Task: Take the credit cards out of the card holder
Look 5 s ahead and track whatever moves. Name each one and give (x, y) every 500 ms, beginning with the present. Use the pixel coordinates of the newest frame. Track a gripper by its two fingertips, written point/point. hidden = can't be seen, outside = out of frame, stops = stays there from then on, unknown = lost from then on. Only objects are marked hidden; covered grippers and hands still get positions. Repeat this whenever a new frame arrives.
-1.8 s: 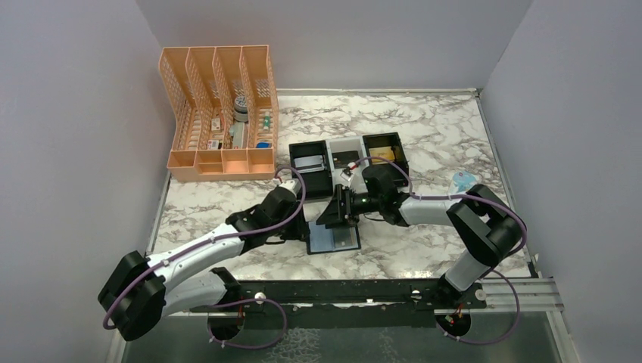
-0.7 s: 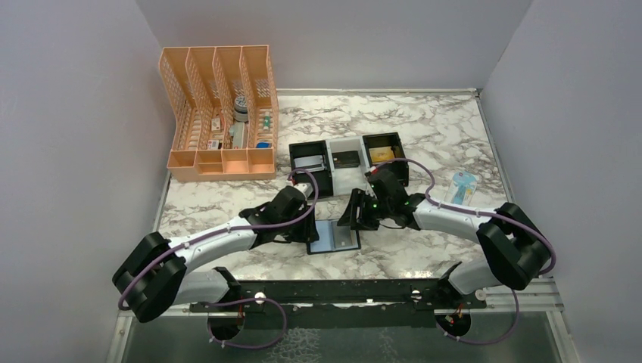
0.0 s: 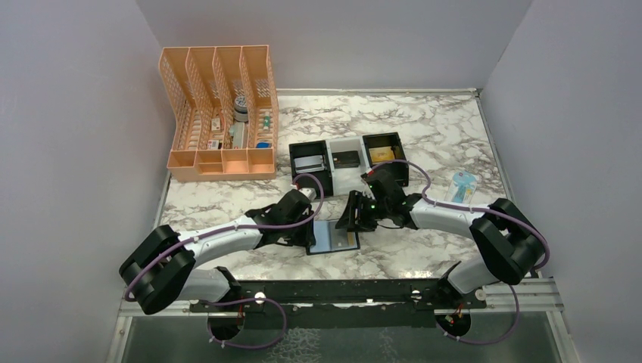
black credit card: (340, 236) (336, 235) (331, 234) (327, 234) (325, 235) (325, 235) (324, 234) (323, 234) (323, 234) (325, 235) (329, 234)
robot's left gripper: (311, 242)/(316, 242) (312, 242)/(315, 242) (314, 240)/(317, 241) (313, 235)/(317, 236) (304, 227)/(311, 227) (315, 228)/(322, 229) (314, 235)/(320, 236) (313, 237)/(318, 238) stops
robot's right gripper: (337, 226)/(347, 229) (335, 225)/(345, 228) (326, 222)/(334, 224) (323, 225)/(330, 228) (326, 223)/(334, 226) (329, 229)/(336, 232) (330, 233)/(333, 234) (330, 232)/(331, 232) (331, 232)/(332, 232) (333, 231)/(334, 232) (338, 231)/(339, 231)

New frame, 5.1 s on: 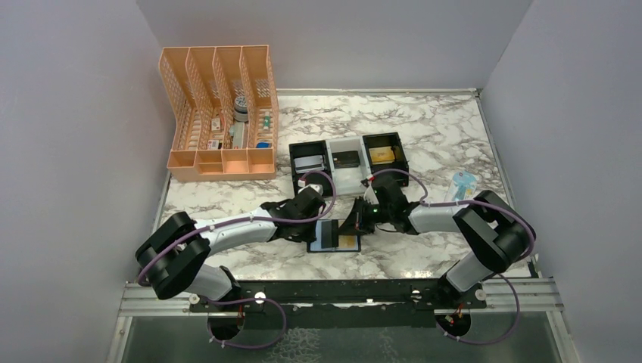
black credit card: (330, 234) (330, 234) (330, 233) (331, 231) (331, 231) (331, 231) (331, 231) (333, 230) (336, 227) (340, 224) (345, 216)
robot's left gripper: (312, 236)/(314, 237) (311, 236)/(314, 236) (311, 235)/(315, 236) (313, 224)/(324, 226) (321, 233)/(323, 233) (322, 234)/(322, 234) (321, 234)/(322, 234) (321, 233)/(321, 233) (320, 233)/(320, 233) (317, 232)/(319, 232) (316, 227)/(322, 228)
robot's right gripper: (338, 231)/(339, 232) (336, 233)/(339, 234) (337, 231)/(338, 232) (338, 230)/(339, 230) (338, 230)/(340, 231) (335, 230)/(338, 232) (336, 229)/(338, 230) (335, 228)/(336, 229) (338, 226)/(339, 227) (343, 221)/(344, 221) (348, 214)/(349, 214)

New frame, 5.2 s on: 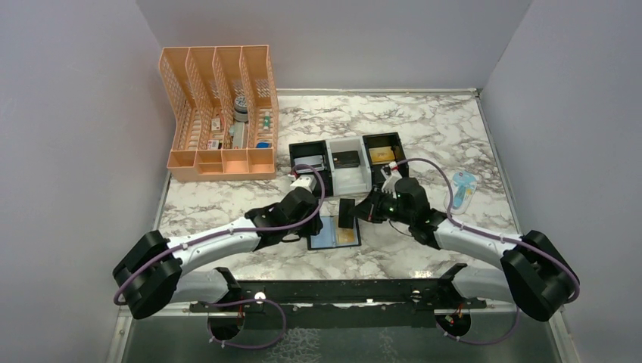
black credit card: (346, 214) (357, 198) (378, 176) (368, 158) (353, 154) (349, 156) stops
robot's left gripper: (314, 224)/(322, 224) (300, 220)/(322, 220) (277, 212)/(304, 207) (269, 214)/(297, 208) stops
robot's right gripper: (350, 211)/(350, 211) (361, 195)/(362, 195) (381, 174)/(382, 174) (377, 150)/(378, 150) (356, 152)/(357, 151) (352, 152)/(353, 151) (348, 151)/(349, 150) (347, 154)/(347, 152) (346, 154)/(346, 153) (345, 161)/(345, 158) (343, 164)/(344, 159)

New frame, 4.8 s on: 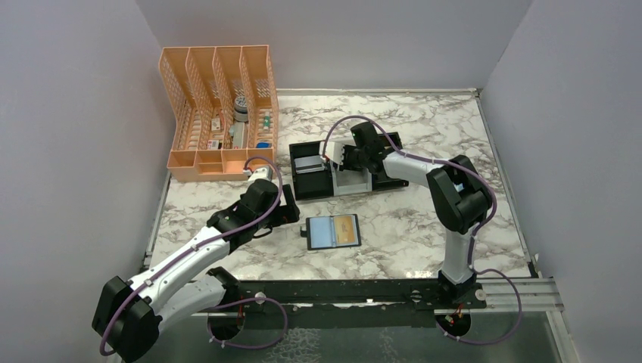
robot's left gripper: (271, 215)/(298, 210) (272, 216)/(299, 212) (275, 217)/(302, 214) (276, 218)/(303, 215) (279, 218)/(305, 216) (282, 217)/(308, 214) (295, 209)/(319, 208) (308, 210)/(327, 208) (318, 223)/(329, 221) (332, 229)/(338, 229) (332, 227)/(335, 227)
robot's right gripper: (343, 164)/(344, 159) (343, 164)/(344, 159) (343, 165)/(344, 159) (343, 165)/(343, 158) (342, 165)/(343, 154) (344, 155)/(352, 138) (351, 157)/(376, 151) (346, 206)/(355, 207) (349, 219)/(352, 220) (349, 225)/(352, 227) (349, 225)/(352, 226)

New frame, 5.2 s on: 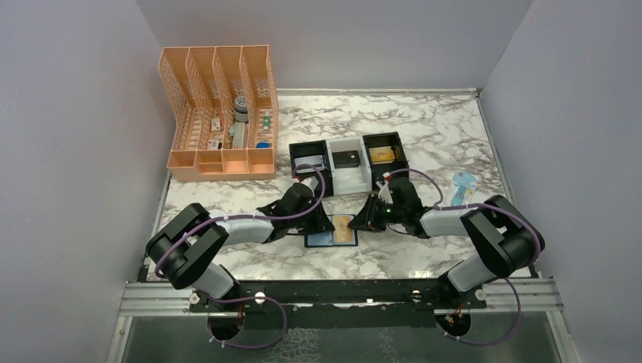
gold credit card: (343, 229) (342, 229) (341, 229) (340, 229) (338, 230) (336, 230) (336, 230) (335, 230) (334, 231) stops

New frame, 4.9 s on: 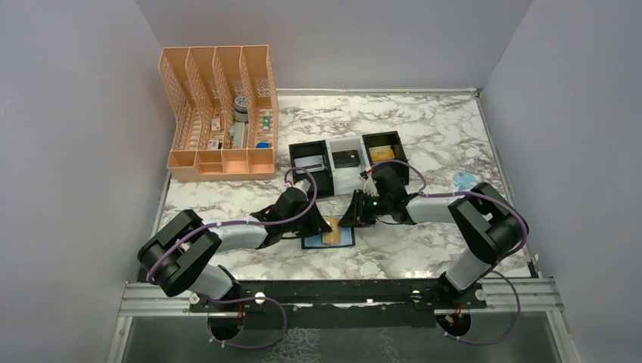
gold credit card: (331, 231) (327, 228) (322, 226) (320, 226) (318, 223) (318, 218) (315, 208) (321, 201) (325, 199) stops
robot's left gripper: (327, 230)/(331, 229) (328, 228)/(328, 228) (322, 224)/(322, 224) (320, 224)/(320, 224) (317, 222)/(317, 222) (316, 218)/(316, 218) (314, 205)/(314, 205) (320, 199)/(320, 199) (322, 198)/(322, 198) stops
robot's right gripper: (340, 224)/(343, 225) (339, 223)/(343, 224) (341, 208)/(349, 209) (331, 181)/(344, 181) (324, 183)/(337, 183) (319, 185)/(331, 185) (354, 185)/(363, 187) (349, 187)/(352, 187) (340, 194)/(341, 192) (336, 197)/(336, 197) (331, 200)/(331, 199)

